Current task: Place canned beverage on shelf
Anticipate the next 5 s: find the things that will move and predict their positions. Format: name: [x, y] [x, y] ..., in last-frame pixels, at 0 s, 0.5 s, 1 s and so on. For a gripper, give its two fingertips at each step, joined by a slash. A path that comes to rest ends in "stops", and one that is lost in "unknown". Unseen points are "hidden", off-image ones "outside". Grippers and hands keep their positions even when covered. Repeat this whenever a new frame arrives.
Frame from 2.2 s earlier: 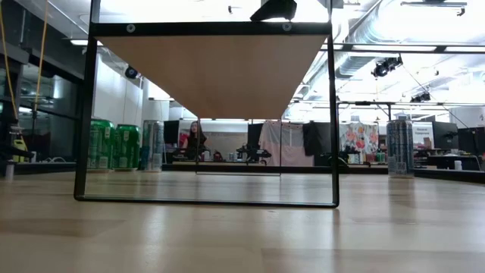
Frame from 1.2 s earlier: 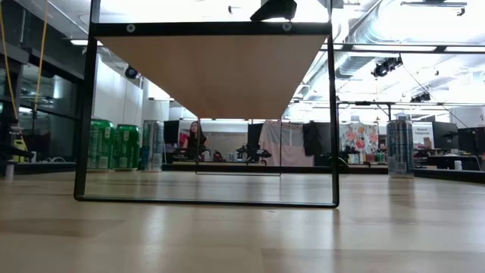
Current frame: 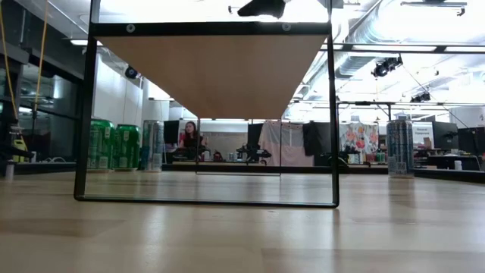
right gripper: [237, 11]/[241, 16] [230, 25]/[235, 29] [228, 26]/[232, 30] [227, 23]/[237, 35] [227, 20]/[244, 42] [225, 31]/[245, 49] [226, 32]/[250, 49] [235, 36]/[269, 46] [244, 43]/[285, 46] [242, 44]/[285, 48] [244, 27]/[277, 40]

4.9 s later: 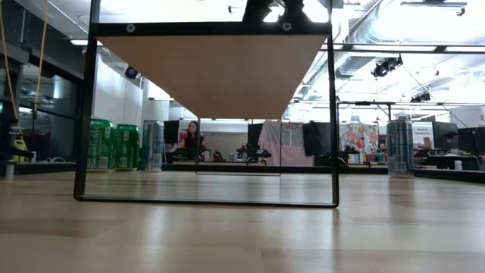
right gripper: [242, 30]/[283, 42] [249, 22]/[264, 40] [251, 27]/[263, 46] [251, 31]/[261, 46] [250, 32]/[268, 46] [250, 30]/[287, 42] [251, 30]/[291, 41] [252, 29]/[296, 39] [255, 30]/[296, 41] [252, 27]/[287, 39] [258, 21]/[278, 24]

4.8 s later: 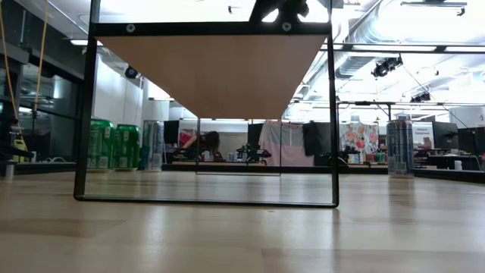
right gripper: [249, 23]/[274, 36] [271, 18]/[283, 6] [267, 18]/[275, 0] [259, 30]/[272, 33] [267, 46]/[285, 52] [264, 44]/[282, 50] [255, 38]/[286, 45] [247, 40]/[296, 44] [246, 48]/[286, 50] [248, 50]/[281, 52] [255, 46]/[283, 48]

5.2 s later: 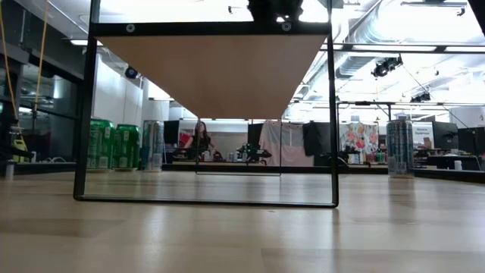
left gripper: outside outside outside outside outside outside [138, 66]/[150, 41] [144, 71]/[156, 47] [151, 78]/[162, 54] [157, 83]/[168, 60] [161, 84]/[171, 61]
right gripper: [261, 42]/[288, 43] [287, 29]/[306, 32] [330, 30]/[336, 36] [334, 28]/[354, 43] [310, 27]/[324, 46] [296, 32]/[306, 53] [286, 39]/[294, 60] [279, 40]/[288, 63] [285, 39]/[295, 61] [279, 42]/[289, 64] [274, 44]/[284, 67]

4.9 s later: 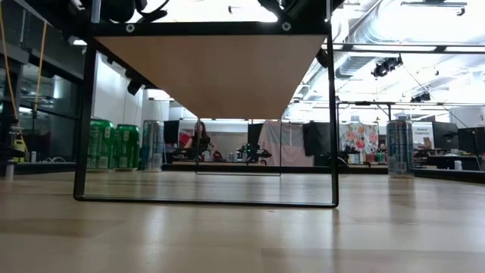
left gripper: [161, 87]/[172, 64] [161, 73]/[168, 49] [157, 49]/[159, 21] outside outside outside outside outside outside outside outside
right gripper: [274, 44]/[284, 67] [274, 44]/[284, 67] [274, 44]/[284, 66] [288, 17]/[296, 31] outside outside outside outside outside outside outside

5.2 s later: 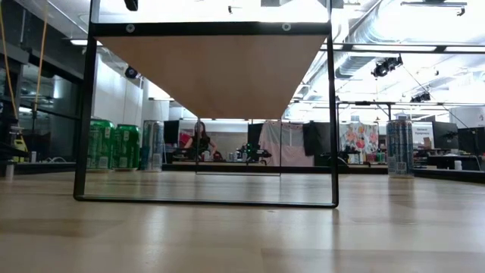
red and silver beverage can: hidden hidden hidden hidden hidden hidden [286, 2] [268, 1] [256, 1] [230, 5] hidden

